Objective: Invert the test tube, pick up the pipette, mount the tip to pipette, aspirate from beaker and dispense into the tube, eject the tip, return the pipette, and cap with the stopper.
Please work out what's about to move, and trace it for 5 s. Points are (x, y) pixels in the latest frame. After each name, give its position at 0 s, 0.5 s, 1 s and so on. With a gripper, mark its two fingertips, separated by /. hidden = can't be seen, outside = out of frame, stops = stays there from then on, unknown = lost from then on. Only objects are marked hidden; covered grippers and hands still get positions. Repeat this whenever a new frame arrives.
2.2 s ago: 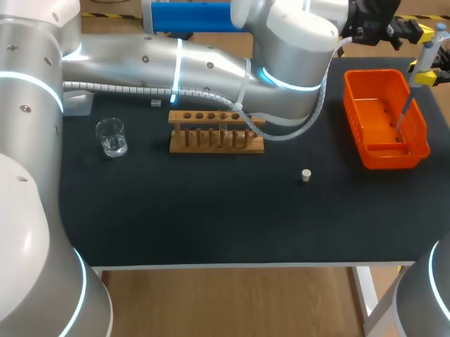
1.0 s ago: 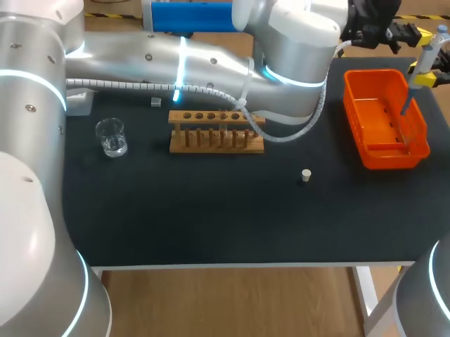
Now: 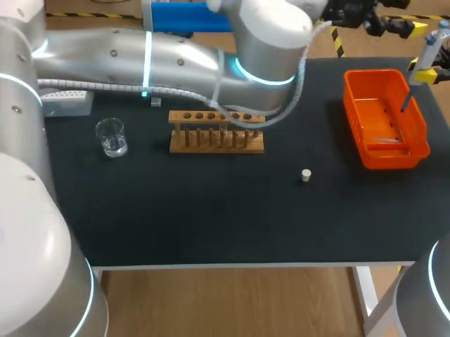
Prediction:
robot's left gripper: (413, 3)/(426, 25) (384, 8)/(398, 32) (359, 22)/(377, 46) (359, 21)/(377, 46) (338, 29)/(357, 54) (300, 51)/(315, 76) (283, 56)/(294, 82) (279, 60)/(293, 87) (279, 64)/(293, 91) (272, 64)/(285, 90) (270, 65)/(283, 91)

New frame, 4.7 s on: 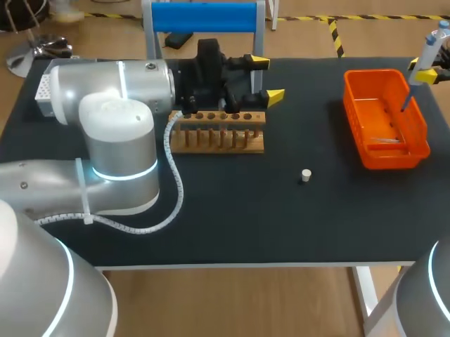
white and blue pipette: (426, 61) (426, 61) (426, 61) (418, 54) (400, 58) (382, 63) (364, 68) (341, 75) (299, 81) (278, 82) (274, 83)
robot's right gripper: (413, 74)/(408, 67) (413, 74)/(408, 67) (413, 74)/(408, 67) (406, 68)/(401, 61) (372, 77)/(367, 69) (352, 81)/(348, 73) (353, 82)/(349, 74) (328, 93)/(324, 85) (286, 96)/(283, 88) (265, 95)/(262, 87) (261, 98)/(259, 90)

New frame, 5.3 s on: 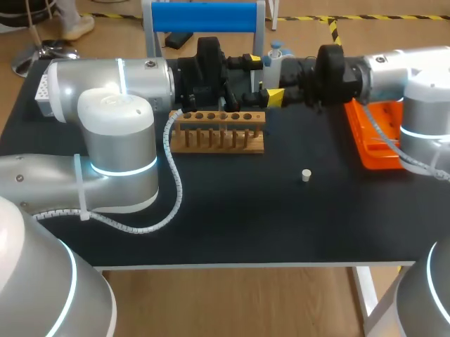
robot's left gripper: (270, 64)/(283, 90) (270, 64)/(283, 90) (272, 67)/(281, 86) (274, 72)/(278, 79) stops
robot's right gripper: (259, 97)/(256, 89) (255, 96)/(253, 88) (255, 96)/(253, 88) (254, 98)/(252, 90) (265, 104)/(257, 84) (326, 87)/(317, 59) (316, 59)/(316, 34) (281, 36)/(286, 14) (268, 27)/(273, 5) stops

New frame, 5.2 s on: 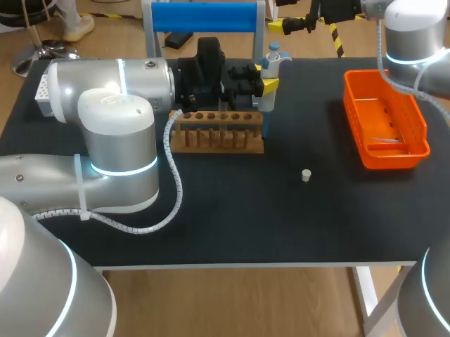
white and blue pipette: (269, 86) (269, 86) (269, 86) (262, 88) (220, 78) (179, 72) (167, 60) (172, 48) (176, 46) (171, 44) (167, 42)
robot's left gripper: (275, 73)/(278, 80) (275, 73)/(278, 80) (275, 73)/(278, 80) (267, 74)/(271, 81) (224, 64)/(229, 71) (183, 60)/(189, 66) (168, 45)/(176, 50) (173, 33)/(181, 37) (176, 33)/(184, 36) (164, 31)/(173, 34) (163, 26)/(172, 28)
robot's right gripper: (267, 27)/(272, 4) (263, 31)/(268, 8) (256, 33)/(261, 10) stops

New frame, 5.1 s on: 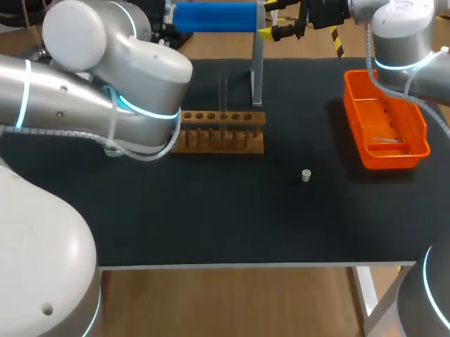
white and blue pipette: (166, 41) hidden hidden hidden hidden hidden (174, 36) stops
robot's left gripper: (162, 25)/(171, 27) (161, 20)/(170, 22) (164, 15)/(173, 17) (166, 15)/(175, 16) (166, 15)/(175, 16) (166, 15)/(175, 15) (167, 16)/(176, 17) (168, 19)/(177, 20) (161, 19)/(189, 20) (158, 9)/(192, 12) (155, 9)/(186, 20)

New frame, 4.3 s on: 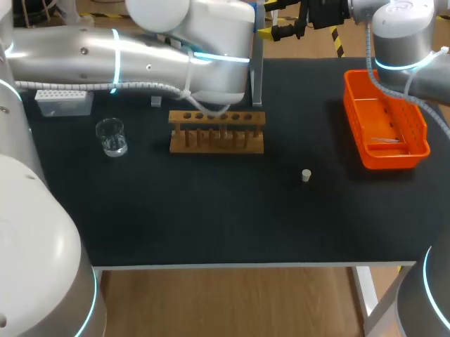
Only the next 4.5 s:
robot's left gripper: (160, 14)/(194, 15) (153, 9)/(186, 16) (160, 14)/(187, 30) (162, 20)/(181, 39) (170, 29)/(181, 52) (186, 43)/(193, 67) (206, 50)/(208, 75) (215, 62)/(217, 86) (225, 70)/(228, 94) (228, 78)/(231, 102)

